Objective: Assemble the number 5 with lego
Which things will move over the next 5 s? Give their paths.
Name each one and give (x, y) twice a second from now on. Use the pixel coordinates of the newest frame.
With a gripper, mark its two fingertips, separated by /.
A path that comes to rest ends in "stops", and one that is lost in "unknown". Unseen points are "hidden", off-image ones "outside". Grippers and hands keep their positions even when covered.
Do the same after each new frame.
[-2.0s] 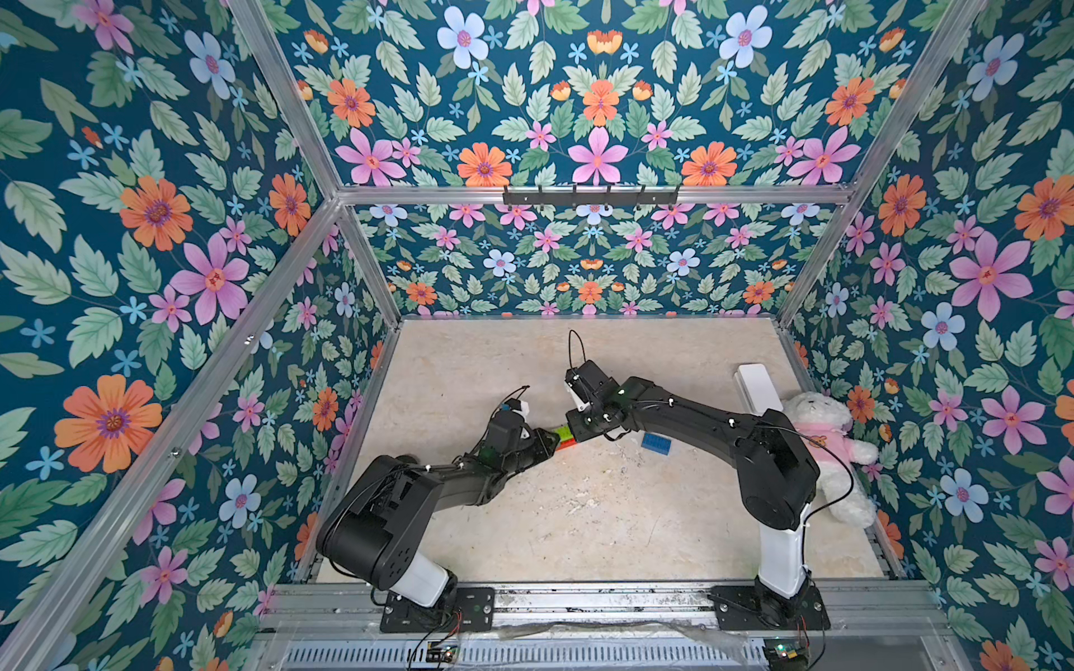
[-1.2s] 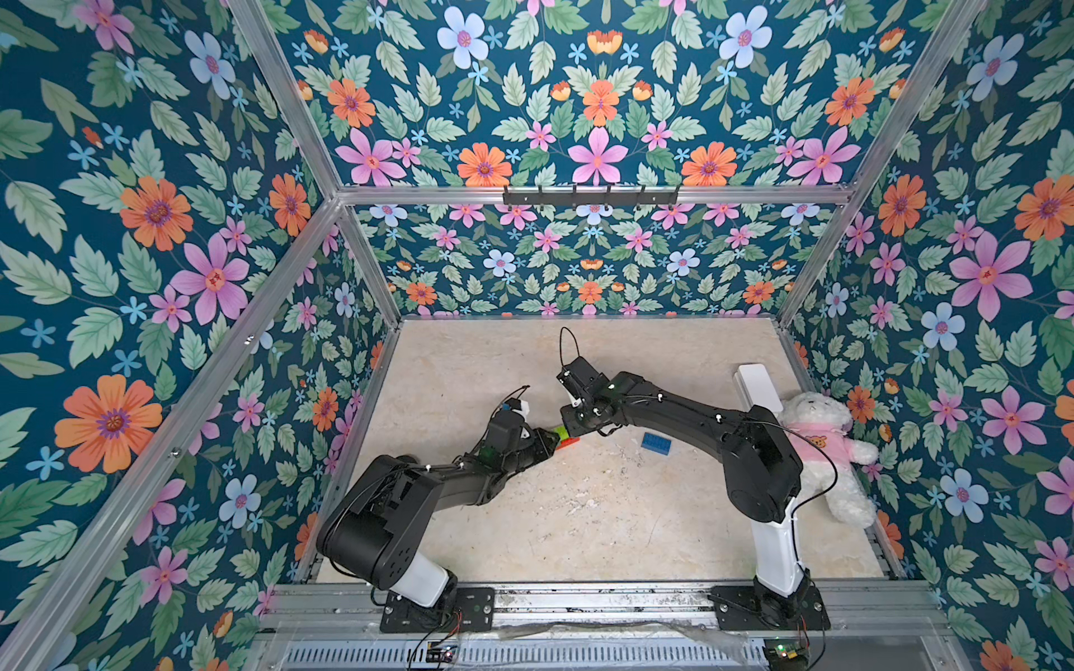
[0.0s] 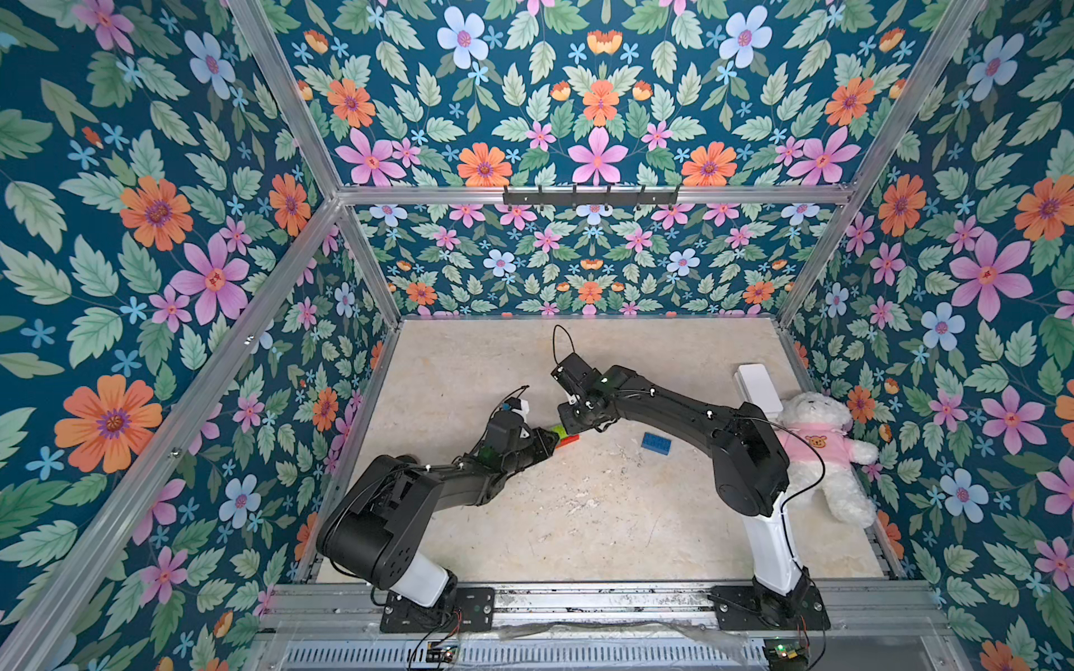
left gripper: (559, 445)/(554, 434) (559, 445)/(554, 434) (556, 446)/(551, 437) (543, 464)/(538, 455) (534, 473)/(529, 465) (537, 444)/(532, 434) (550, 421)/(544, 414) (557, 421)/(550, 416) (557, 428)/(552, 421) (559, 419)/(554, 414) (562, 433)/(557, 428)
right gripper: (569, 433)/(564, 421) (576, 431)/(571, 419) (584, 436)/(576, 421) (587, 441)/(572, 423) (572, 436)/(554, 419) (582, 453)/(569, 434) (581, 460)/(577, 451) (572, 453)/(571, 446) (571, 446)/(571, 440) (571, 440)/(571, 434) (572, 436)/(572, 431)

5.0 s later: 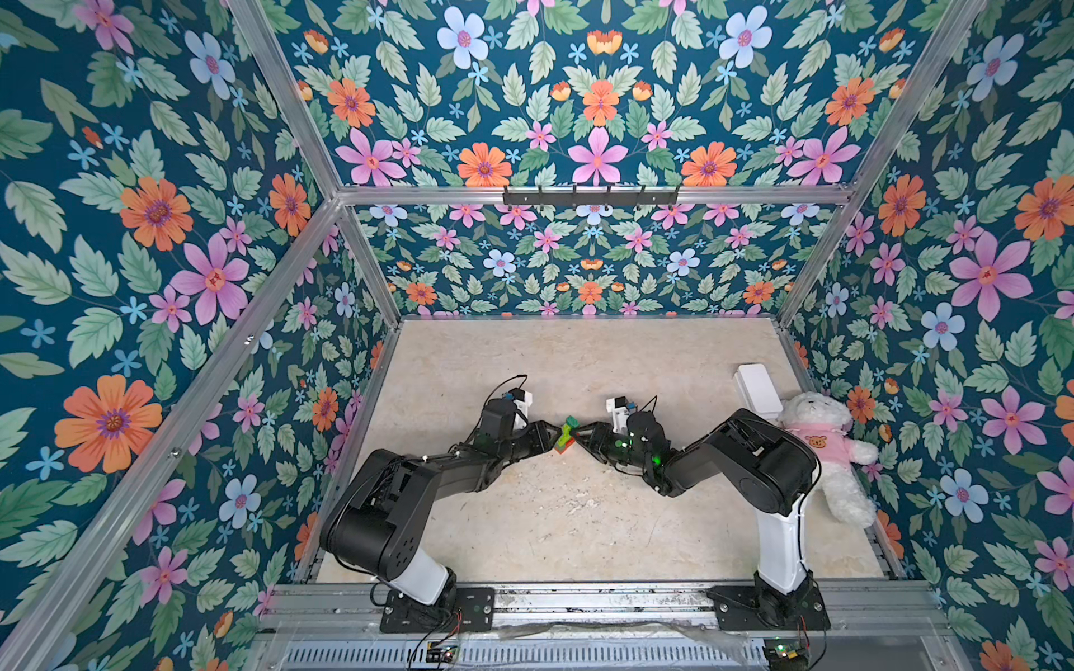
red and green lego assembly: (566, 434) (569, 436) (572, 434) (572, 434) (572, 434) (572, 434) (572, 434) (575, 435) (584, 436) stops
left gripper: (562, 433)/(557, 428) (567, 443)/(562, 438) (576, 446)/(571, 441) (581, 446)/(576, 441) (545, 448)/(542, 443) (539, 451)/(535, 446) (537, 452)/(533, 447) (535, 453)/(532, 448) (535, 451)/(532, 446) (540, 448)/(536, 443) (546, 443)/(541, 438)
right gripper: (572, 436)/(572, 431) (576, 433)/(576, 428) (582, 433)/(584, 426) (596, 428)/(597, 423) (579, 468)/(567, 445) (576, 470)/(567, 443) (575, 469)/(568, 438) (578, 464)/(573, 435) (587, 448)/(588, 437) stops

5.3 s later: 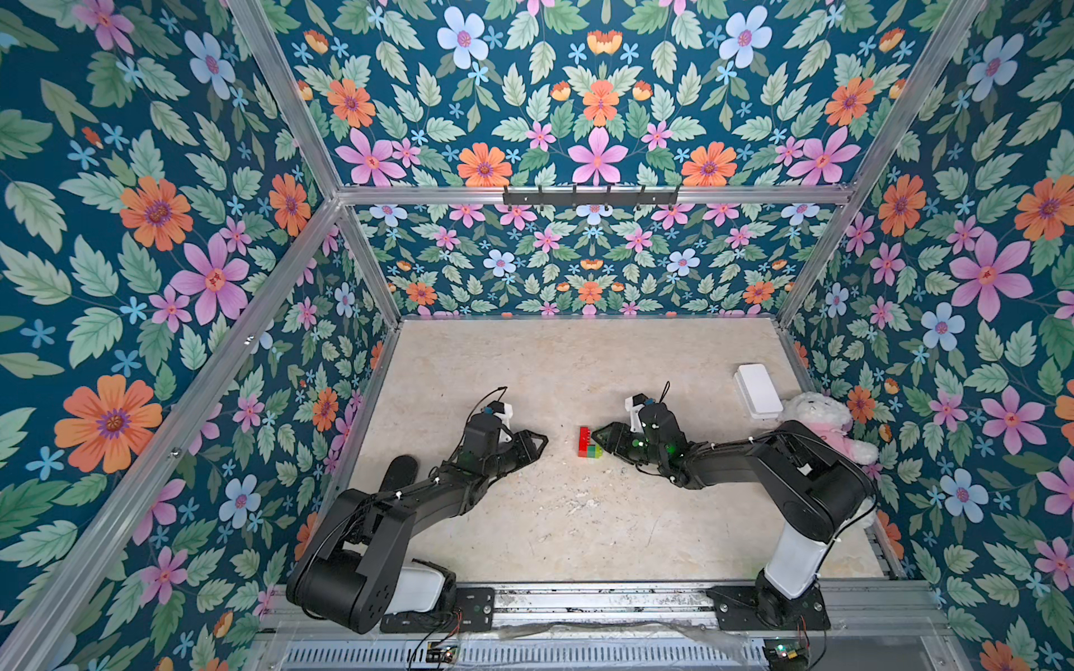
blue lego brick: hidden hidden hidden (656, 443) hidden hidden (633, 440) (620, 444) (609, 449) stops
left gripper: (549, 441)/(544, 436) (554, 442)/(549, 437) (559, 447)/(555, 442) (559, 451)/(554, 445) (557, 453)/(552, 448) (555, 455)/(550, 450) (561, 448)/(557, 443) (578, 437)/(576, 432) (598, 434)/(598, 427) (610, 436)/(611, 427) (611, 434)/(613, 426)
right gripper: (591, 440)/(592, 433) (614, 442)/(613, 431) (639, 451)/(635, 429) (645, 451)/(633, 425) (648, 455)/(635, 431) (652, 460)/(638, 437) (644, 459)/(634, 439) (621, 456)/(617, 445) (607, 456)/(607, 450) stops

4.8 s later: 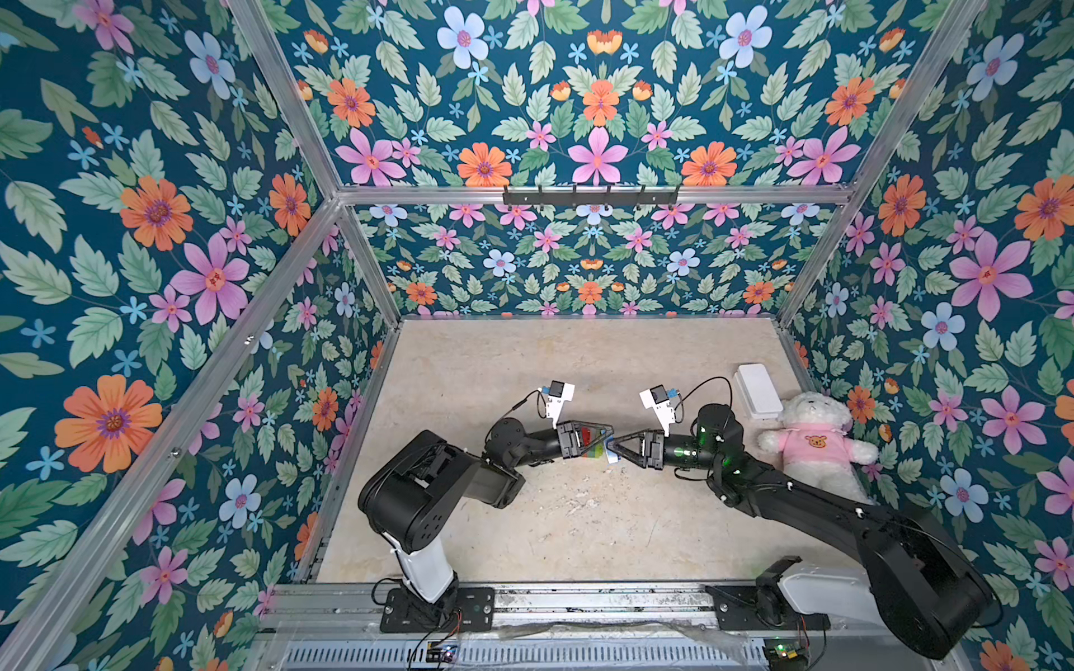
left gripper: (611, 434)/(613, 426) (611, 434)/(613, 426) (611, 434)/(613, 426) (611, 434)/(613, 426) (608, 434)/(609, 426) (588, 433)/(588, 426) (584, 434)/(582, 428) (584, 434)/(582, 428) (587, 433)/(584, 426) (590, 427)/(587, 420) (592, 419)/(591, 413)
right gripper: (606, 446)/(607, 441) (616, 463)/(607, 446) (621, 473)/(607, 448) (616, 475)/(602, 446) (618, 474)/(605, 444) (623, 467)/(617, 437) (617, 458)/(615, 429) (615, 459)/(613, 429) (630, 457)/(629, 431) stops

